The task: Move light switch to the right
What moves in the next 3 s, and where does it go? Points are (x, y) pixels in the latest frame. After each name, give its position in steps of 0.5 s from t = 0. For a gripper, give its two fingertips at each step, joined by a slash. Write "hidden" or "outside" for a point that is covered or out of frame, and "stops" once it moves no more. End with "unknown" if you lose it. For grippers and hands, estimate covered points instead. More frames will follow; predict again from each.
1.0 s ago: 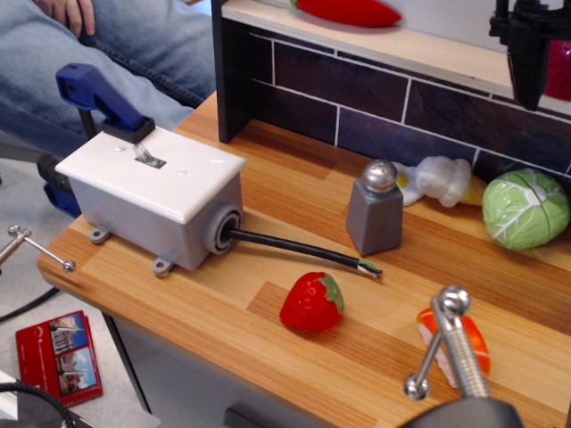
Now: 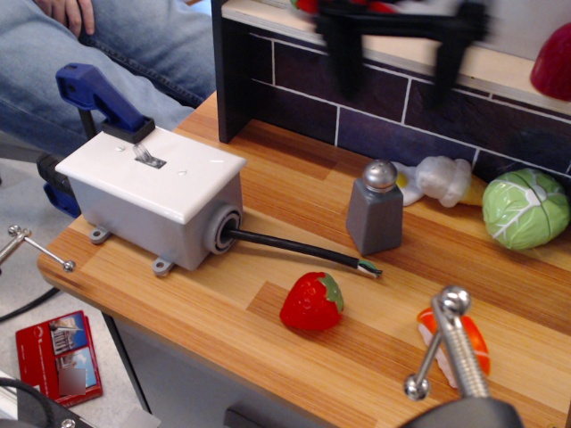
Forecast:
black robot gripper: (349, 96)/(438, 102) (225, 115)/(296, 134) (161, 125)/(222, 150) (138, 111)/(197, 132) (93, 99)/(147, 118) (100, 137)/(151, 157) (116, 146)/(170, 164)

